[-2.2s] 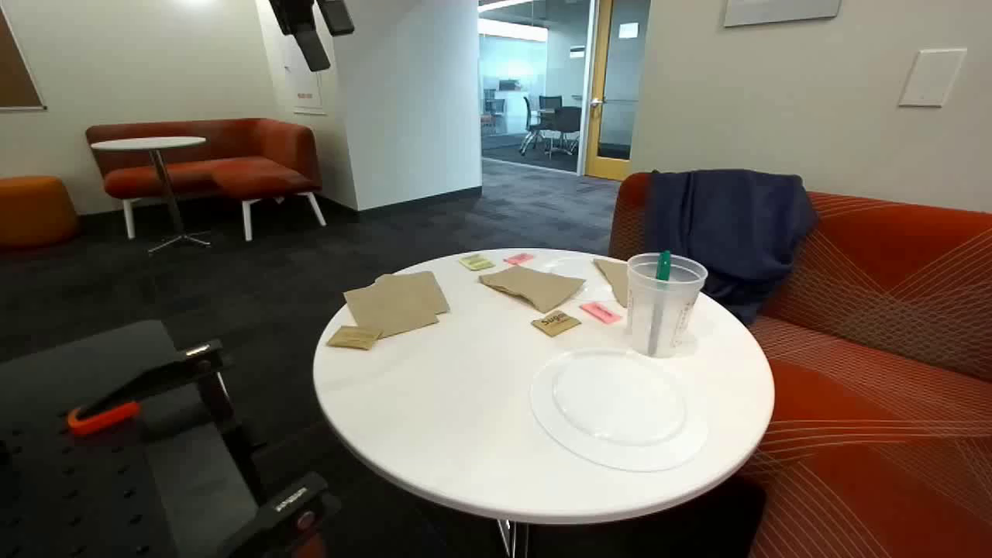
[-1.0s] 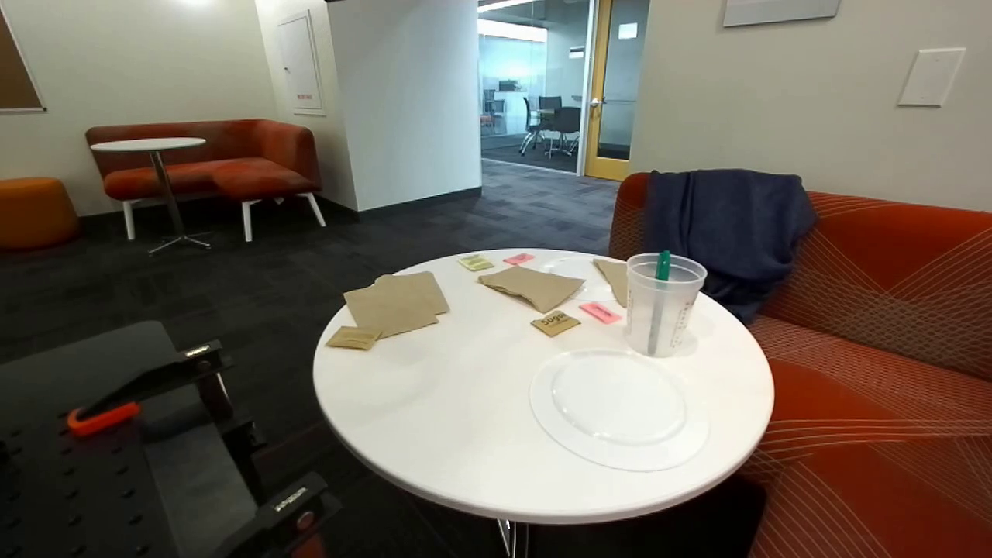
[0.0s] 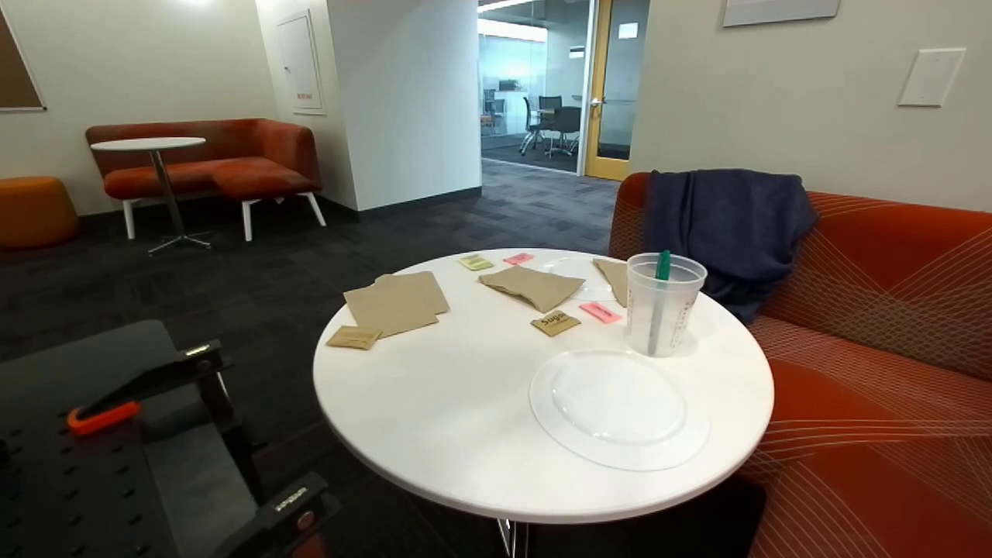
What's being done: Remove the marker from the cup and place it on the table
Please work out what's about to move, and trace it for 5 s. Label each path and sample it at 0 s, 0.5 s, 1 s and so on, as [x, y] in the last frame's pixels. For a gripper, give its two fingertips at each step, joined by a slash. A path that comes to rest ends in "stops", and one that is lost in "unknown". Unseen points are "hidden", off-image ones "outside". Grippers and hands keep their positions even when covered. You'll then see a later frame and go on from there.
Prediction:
gripper: outside outside outside/[549, 6] [693, 10]/[578, 40] [693, 12]/[578, 41] [694, 44]/[584, 67] [694, 99]/[586, 109] [723, 142]/[617, 148] [738, 170]/[636, 173] [716, 188]/[628, 189] [691, 223]/[644, 221]

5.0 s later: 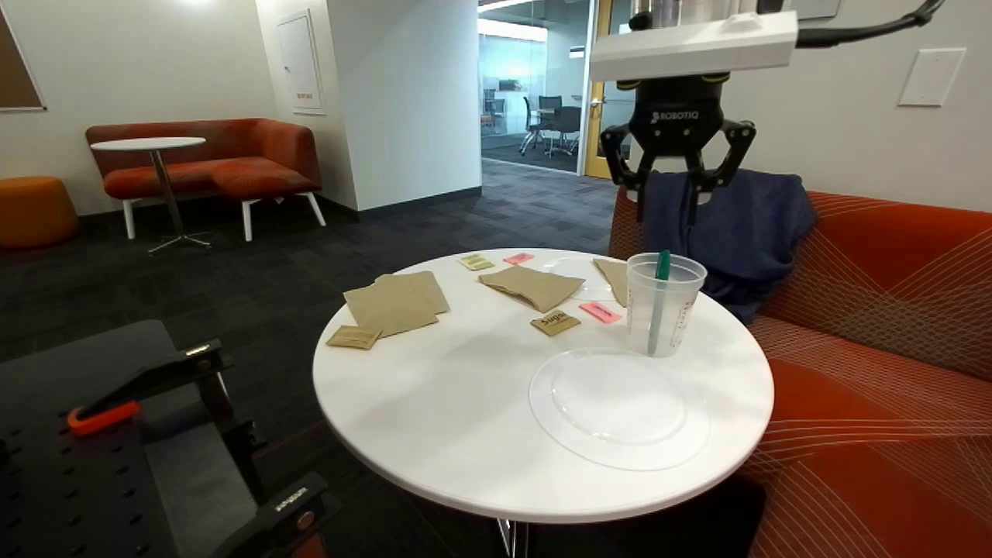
gripper: [691, 223]/[644, 221] [689, 238]/[642, 234] [690, 255]/[650, 251] [693, 267]/[654, 261] [698, 268]/[658, 263] [687, 260]/[649, 255] [690, 257]/[655, 253] [686, 267]/[654, 264] [683, 268]/[652, 265] [672, 278]/[645, 275] [667, 278]/[655, 277]

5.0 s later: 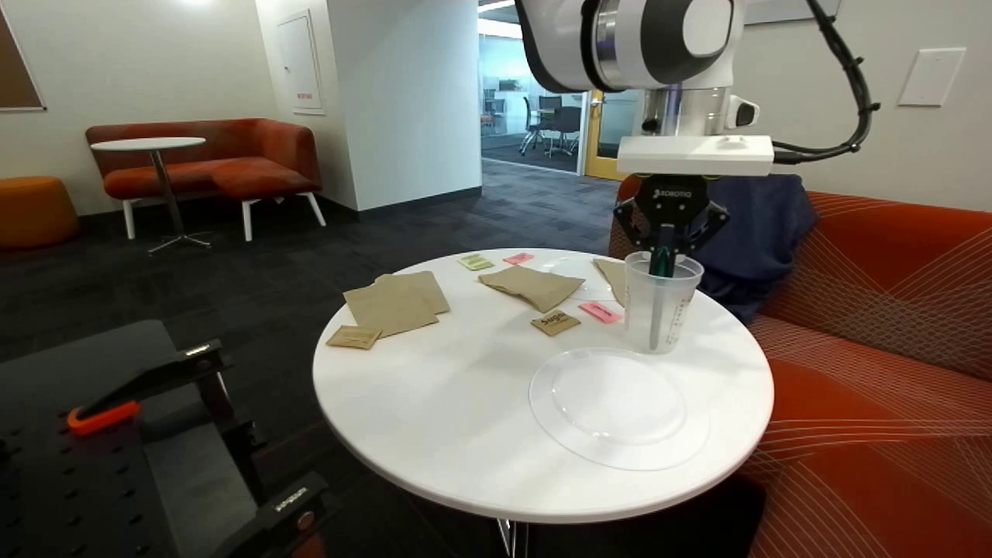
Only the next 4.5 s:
green-capped marker: [657, 298] [645, 237] [633, 176] [610, 137] [546, 186] [485, 235] [486, 296] [489, 332] [493, 363] [490, 363]
gripper: [667, 278]/[655, 277] [682, 242]/[668, 242] [674, 164]/[659, 165] [617, 93]/[601, 95] [542, 130]/[527, 131] [500, 207]/[485, 206] [501, 270]/[487, 268] [504, 306]/[490, 304] [523, 311]/[479, 305] [558, 234]/[487, 232]

